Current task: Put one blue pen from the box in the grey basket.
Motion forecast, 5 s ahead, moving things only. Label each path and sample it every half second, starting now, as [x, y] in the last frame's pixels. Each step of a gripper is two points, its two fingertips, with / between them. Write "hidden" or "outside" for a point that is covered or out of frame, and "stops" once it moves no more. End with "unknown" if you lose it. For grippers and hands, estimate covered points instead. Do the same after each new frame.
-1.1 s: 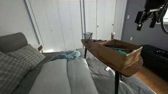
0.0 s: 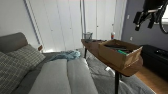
blue-capped pen: [118, 50] [118, 50] [118, 50] [117, 50] [114, 49] [113, 43] [113, 31] [108, 25] [102, 18] [99, 24] [97, 25]
gripper: [149, 28]/[137, 31] [129, 42]/[119, 42] [125, 49]/[115, 48] [121, 52]/[114, 52] [117, 52]/[115, 52] [114, 47]/[112, 46] [115, 34]/[114, 33] [109, 28]/[108, 27] [101, 20]/[100, 19] [99, 26]/[98, 25] [98, 27]/[98, 26]

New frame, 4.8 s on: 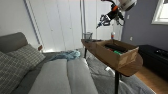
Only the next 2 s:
blue-capped pen: [99, 26] [96, 25] [93, 30] [91, 34] [89, 37]
gripper: [99, 27]/[98, 26] [95, 26]/[95, 25] [88, 27]/[88, 26] [87, 30]/[86, 28] [89, 27]/[85, 23]

